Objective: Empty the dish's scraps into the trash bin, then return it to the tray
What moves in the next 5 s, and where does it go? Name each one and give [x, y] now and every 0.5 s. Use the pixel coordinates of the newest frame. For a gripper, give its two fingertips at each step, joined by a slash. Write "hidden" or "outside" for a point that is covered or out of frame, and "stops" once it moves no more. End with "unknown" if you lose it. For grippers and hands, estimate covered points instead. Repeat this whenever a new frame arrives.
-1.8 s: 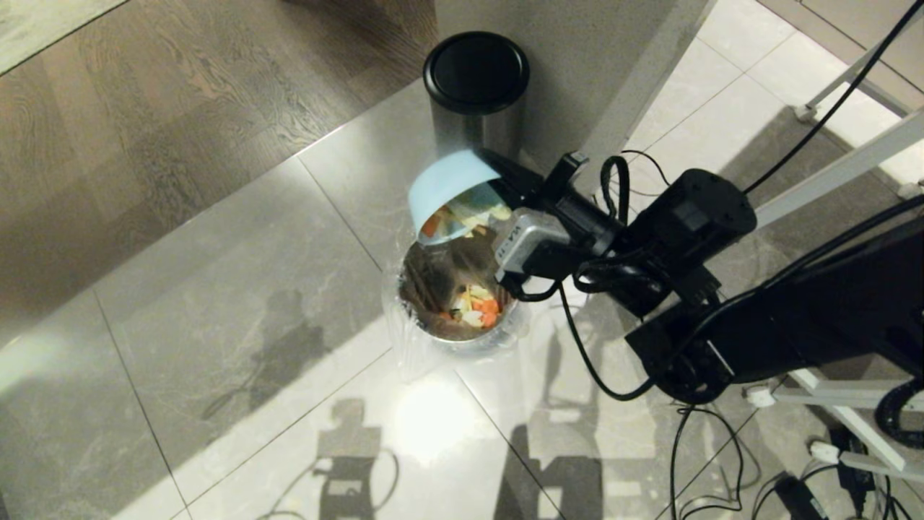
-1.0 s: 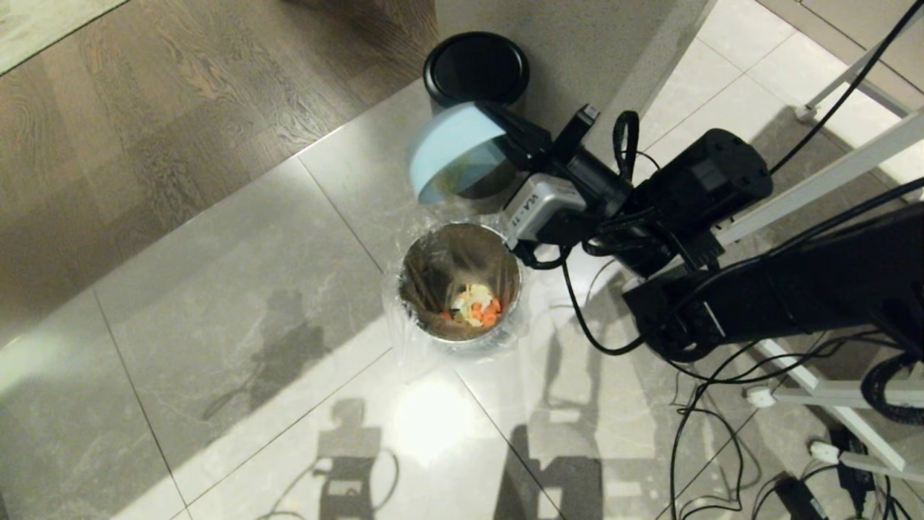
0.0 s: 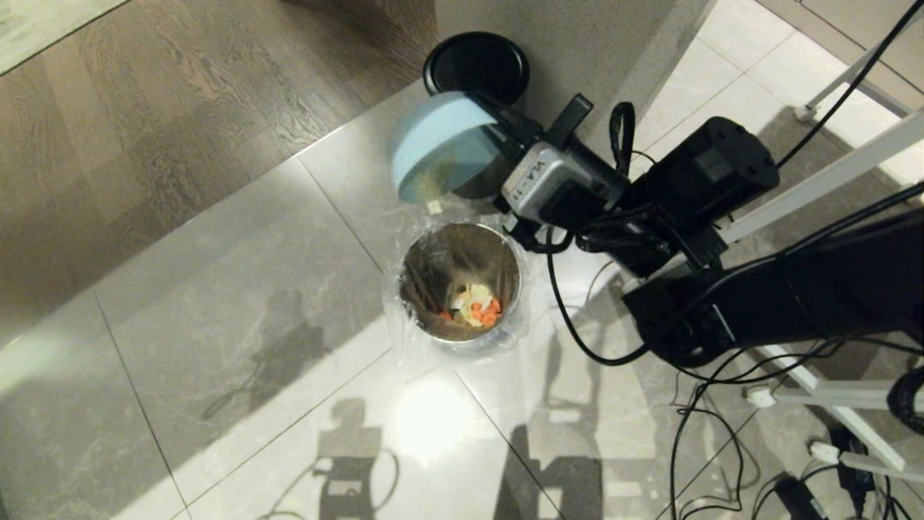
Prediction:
light blue bowl: [449, 147] [426, 107] [422, 116] [445, 103] [488, 149] [566, 200] [609, 247] [650, 293] [694, 333] [725, 361] [741, 396]
robot's right gripper: [464, 97]/[467, 93] [449, 46]/[452, 40] [446, 53]/[449, 48] [472, 54]/[475, 50] [522, 120]/[525, 118] [597, 184]/[600, 183] [657, 239]/[660, 239] [682, 293]/[685, 293] [731, 335]/[735, 335] [764, 366]/[767, 367] [783, 411]/[787, 412]

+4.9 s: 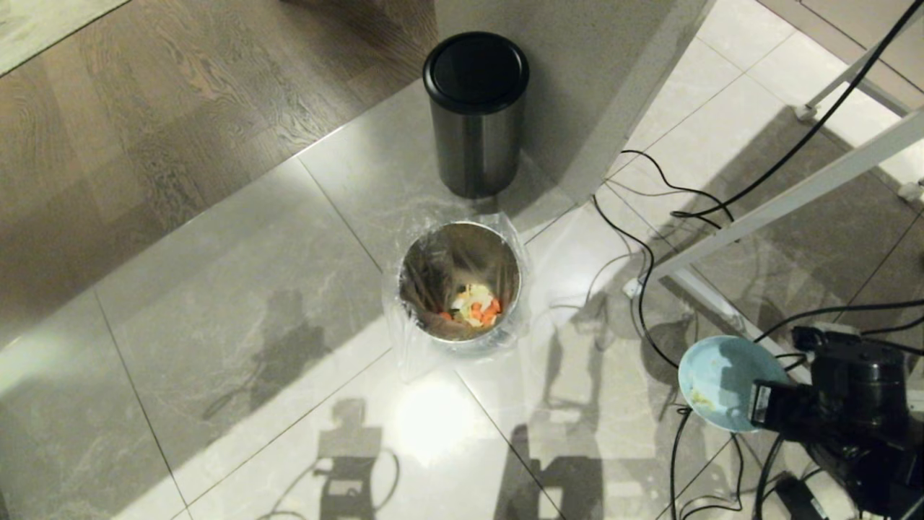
light blue bowl: [733, 383] [762, 431] [791, 480] [815, 514] [817, 492] [820, 470] [757, 383] [679, 280] [604, 181] [535, 123] [452, 152]
robot's right gripper: [773, 391]/[777, 392] [812, 465]/[816, 466] outside outside outside [862, 479]/[866, 478] [814, 298]/[818, 297] [711, 212]/[714, 212] [635, 171]/[638, 171] [583, 67]/[587, 65] [477, 99]/[481, 95]

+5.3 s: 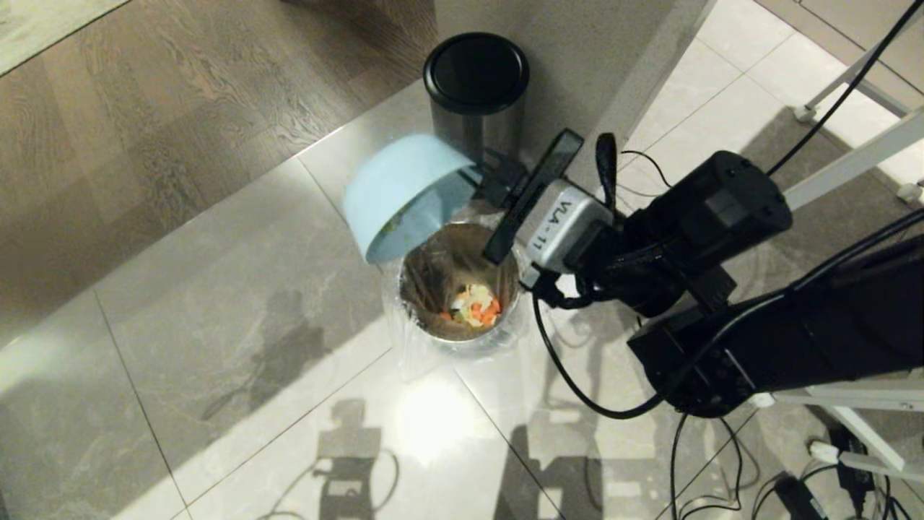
light blue bowl: [411, 198] [431, 134] [472, 112] [543, 104] [614, 181] [656, 279] [699, 378] [747, 463] [804, 515] [842, 518] [877, 519]
robot's right gripper: [434, 138]/[437, 133] [468, 64]/[471, 59] [498, 59]/[501, 54] [582, 71]/[586, 69] [649, 163]/[653, 162] [683, 283]/[686, 283] [733, 386]/[736, 386] [776, 463]/[779, 463] outside outside outside

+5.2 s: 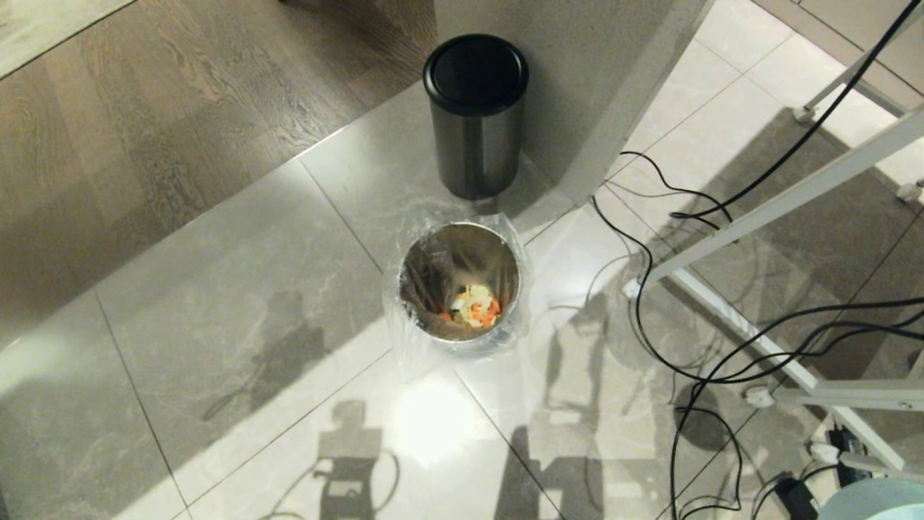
yellow and orange food scraps: [475, 303] [475, 303] [475, 303] [475, 303] [475, 303] [475, 303] [475, 303] [475, 303] [475, 306] [475, 319] [474, 337]

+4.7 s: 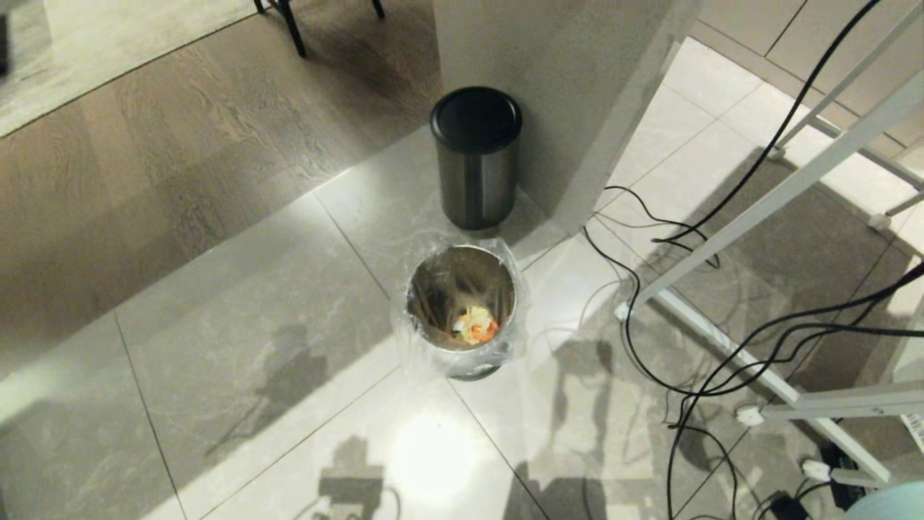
yellow and orange food scraps: [475, 325] [474, 343] [473, 361] [473, 379] [472, 395] [472, 399] [490, 402] [559, 410] [623, 425] [631, 429] [631, 429]

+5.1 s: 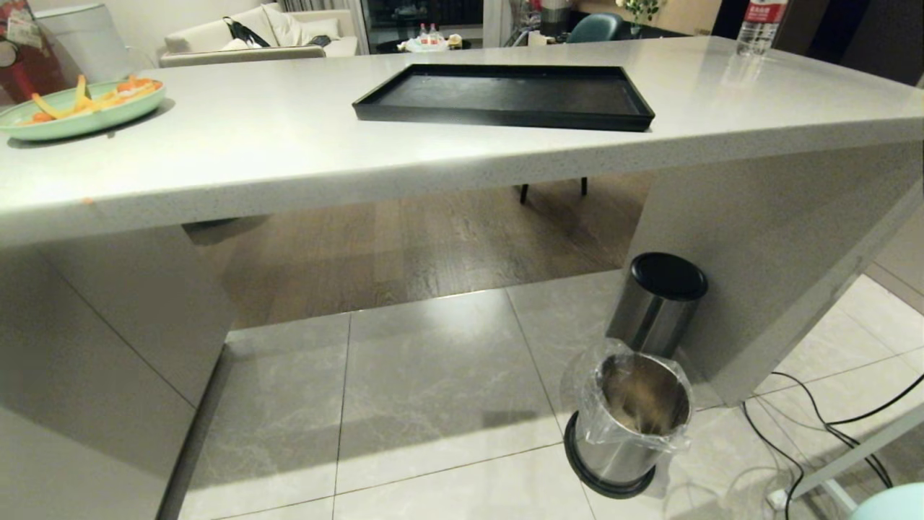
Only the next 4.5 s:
yellow and orange food scraps: [631, 429] [622, 437] [615, 451] [607, 464] [601, 474] [601, 475] [601, 475] [601, 477] stops

